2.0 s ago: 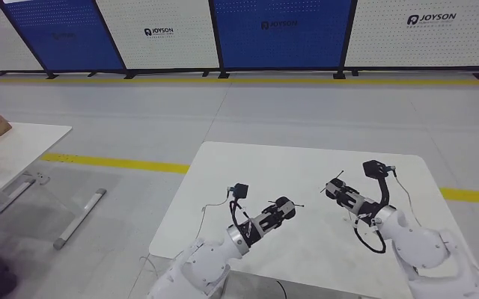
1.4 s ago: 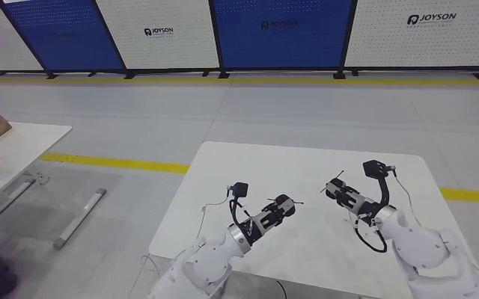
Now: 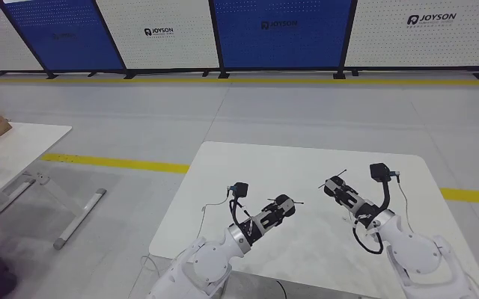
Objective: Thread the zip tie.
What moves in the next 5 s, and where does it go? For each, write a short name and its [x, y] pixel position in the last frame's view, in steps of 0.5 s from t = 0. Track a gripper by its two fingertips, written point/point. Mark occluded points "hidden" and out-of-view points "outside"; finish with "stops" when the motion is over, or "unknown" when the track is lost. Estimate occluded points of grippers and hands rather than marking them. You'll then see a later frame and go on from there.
black zip tie: [286, 201] [283, 193] [284, 191] stops
black zip tie: [332, 179] [331, 179] [329, 179] [327, 179] [326, 180] [326, 180] [314, 183] stops
robot's left gripper: [293, 199]/[294, 199] [291, 187]/[291, 187] [291, 187]/[291, 187] [291, 187]/[291, 187] [291, 187]/[291, 187] [288, 185]/[288, 185] stops
robot's right gripper: [325, 181]/[325, 181] [325, 181]/[325, 181] [318, 182]/[318, 182] [318, 181]/[318, 181] [317, 181]/[318, 181] [317, 181]/[318, 181] [306, 184]/[307, 184] stops

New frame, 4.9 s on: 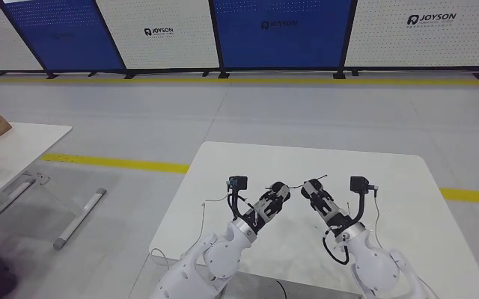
robot's right gripper: [304, 182]/[304, 182] [305, 181]/[305, 181] [305, 182]/[305, 182] [304, 181]/[304, 181] [305, 181]/[305, 182] [306, 181]/[306, 181] [305, 181]/[305, 181] [303, 182]/[304, 182] [300, 180]/[300, 180] [293, 184]/[293, 184] [300, 183]/[300, 183]

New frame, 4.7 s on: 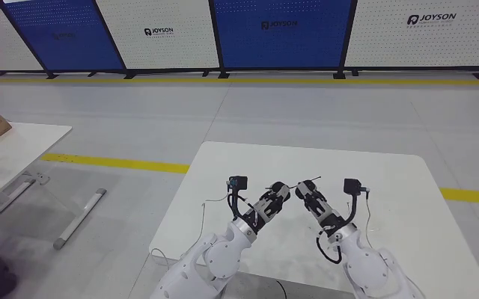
robot's left gripper: [288, 185]/[288, 185] [288, 185]/[288, 185] [288, 185]/[288, 185] [288, 185]/[288, 185] [289, 185]/[289, 185] [289, 187]/[289, 187] [279, 185]/[295, 186] [274, 185]/[295, 185] [287, 183]/[288, 183] [292, 185]/[292, 185] [284, 179]/[284, 179]
robot's right gripper: [298, 183]/[298, 183] [299, 184]/[299, 184] [298, 182]/[305, 185] [305, 183]/[306, 184] [300, 182]/[301, 182] [299, 183]/[300, 183] [303, 184]/[304, 184] [305, 184]/[305, 184] [306, 183]/[307, 183] [304, 184]/[304, 184] [298, 186]/[308, 187]

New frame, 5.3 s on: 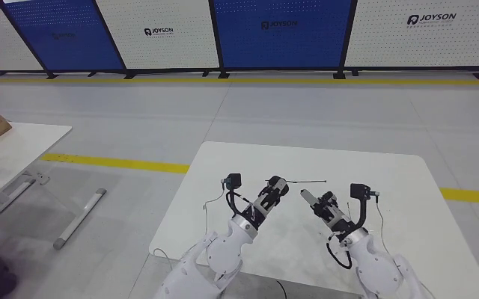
black zip tie: [308, 182] [309, 180] [310, 179] [311, 179] [314, 180] [316, 182] [316, 184] [315, 185] [315, 184] [314, 183] [316, 188]
robot's left gripper: [285, 178]/[285, 178] [286, 177]/[286, 177] [287, 177]/[287, 177] [288, 177]/[288, 177] [290, 177]/[290, 177] [292, 179]/[293, 179] [293, 181]/[293, 181] [293, 182]/[293, 182] [292, 181]/[292, 181] [290, 180]/[290, 179] [292, 185]/[292, 185]
robot's right gripper: [301, 192]/[321, 196] [300, 193]/[329, 195] [295, 197]/[326, 196] [296, 192]/[325, 192] [296, 188]/[309, 187] [297, 188]/[307, 187] [297, 187]/[305, 186] [300, 187]/[300, 187] [296, 190]/[296, 190] [303, 192]/[317, 192] [312, 190]/[320, 189]

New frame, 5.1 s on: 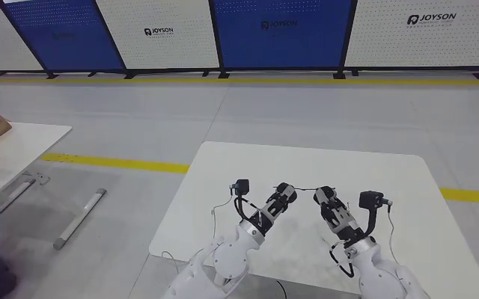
black zip tie: [289, 188] [290, 188] [291, 189] [291, 190] [292, 192] [293, 193] [292, 193] [293, 195] [293, 195] [295, 196] [290, 195]
robot's left gripper: [293, 185]/[293, 185] [298, 188]/[298, 188] [300, 189]/[300, 189] [295, 188]/[300, 187] [299, 189]/[301, 188] [301, 188]/[301, 188] [299, 189]/[300, 189] [301, 191]/[301, 191] [302, 190]/[302, 190] [305, 191]/[305, 191] [300, 190]/[306, 189]

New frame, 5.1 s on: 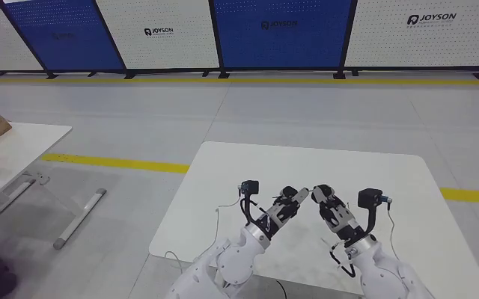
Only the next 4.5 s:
black zip tie: [289, 194] [289, 194] [289, 193] [287, 187] [285, 181] [287, 181] [290, 183] [294, 187] stops
black zip tie: [314, 190] [315, 189] [317, 188] [313, 181] [309, 174] [311, 175] [314, 177] [319, 182] [312, 185] [312, 185]
robot's left gripper: [296, 190]/[308, 189] [288, 190]/[306, 188] [299, 187]/[299, 187] [294, 178]/[294, 178] [289, 173]/[289, 173] [292, 175]/[292, 175] [296, 178]/[296, 178] [300, 181]/[300, 181] stops
robot's right gripper: [313, 187]/[314, 187] [317, 186]/[317, 186] [317, 184]/[318, 184] [309, 186]/[324, 184] [314, 188]/[339, 191] [300, 196]/[332, 192] [299, 193]/[327, 188] [301, 190]/[318, 186] [303, 188]/[316, 184] [305, 187]/[314, 185]

